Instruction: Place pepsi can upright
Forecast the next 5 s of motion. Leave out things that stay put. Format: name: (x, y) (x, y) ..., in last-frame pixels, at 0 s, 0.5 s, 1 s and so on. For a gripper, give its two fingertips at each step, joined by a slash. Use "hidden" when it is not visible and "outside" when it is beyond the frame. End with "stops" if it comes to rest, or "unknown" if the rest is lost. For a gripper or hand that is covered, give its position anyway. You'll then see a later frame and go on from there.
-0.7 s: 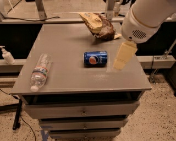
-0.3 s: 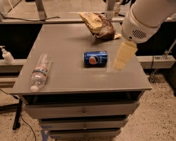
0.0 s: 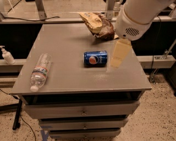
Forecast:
blue Pepsi can: (95, 58) (95, 58) (95, 58) (95, 58) (95, 58) (95, 58) (95, 58) (96, 58) (96, 56) (97, 52) (97, 47)
robot gripper: (114, 69)/(115, 45) (109, 67)/(109, 45) (104, 67)/(102, 46) (100, 70)/(99, 49) (97, 70)/(97, 50) (95, 70)/(95, 50) (93, 70)/(93, 51) (91, 67)/(92, 54) (92, 64)/(92, 52) (92, 58)/(92, 45) (91, 53)/(92, 40)

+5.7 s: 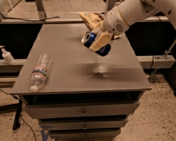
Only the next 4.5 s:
blue Pepsi can: (97, 44) (98, 40) (100, 38) (100, 38) (98, 42) (96, 49) (95, 52) (97, 53) (100, 54) (102, 55)
robot gripper: (91, 50)/(92, 36) (93, 46)/(95, 32) (95, 43)/(97, 30) (96, 42)/(97, 30) (95, 45)/(97, 34) (92, 51)/(94, 41) (92, 55)/(94, 44) (93, 56)/(95, 44) (99, 63)/(100, 43) (104, 71)/(105, 41)

